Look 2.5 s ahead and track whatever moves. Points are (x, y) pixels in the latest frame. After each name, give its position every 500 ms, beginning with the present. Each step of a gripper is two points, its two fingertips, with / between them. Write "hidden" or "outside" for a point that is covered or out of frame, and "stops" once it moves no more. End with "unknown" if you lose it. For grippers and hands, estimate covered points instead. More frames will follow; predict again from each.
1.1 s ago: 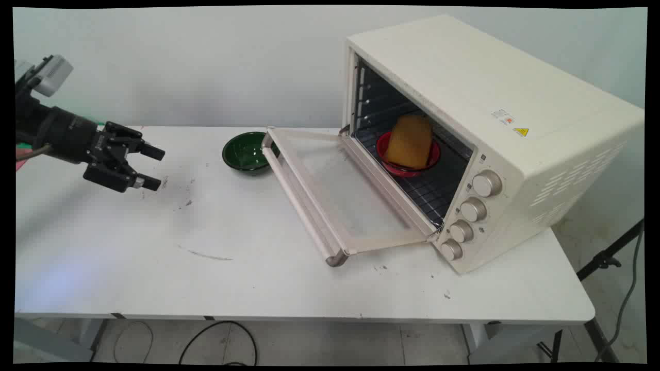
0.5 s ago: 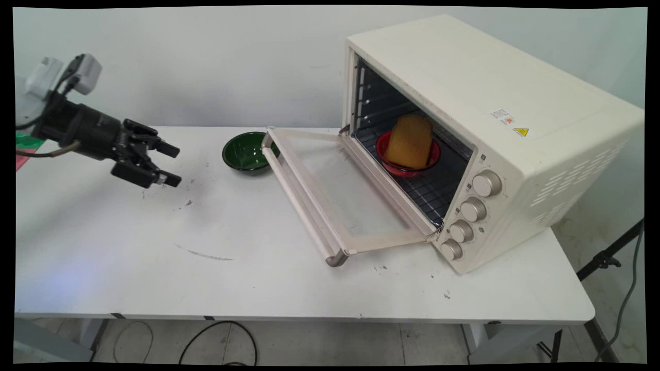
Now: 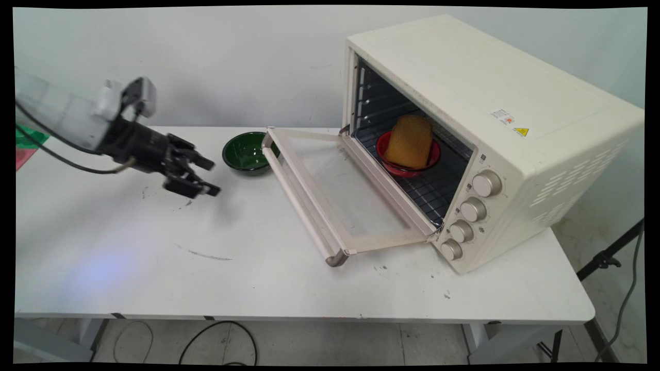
oven door with glass window: (342, 192) (342, 192) (342, 192) (344, 190) (351, 179) (357, 170)
black robot gripper: (213, 166)/(219, 192) (241, 171)/(246, 194) (268, 175)/(273, 196) (292, 176)/(298, 195) (305, 162)/(312, 179) (315, 150)/(323, 167)

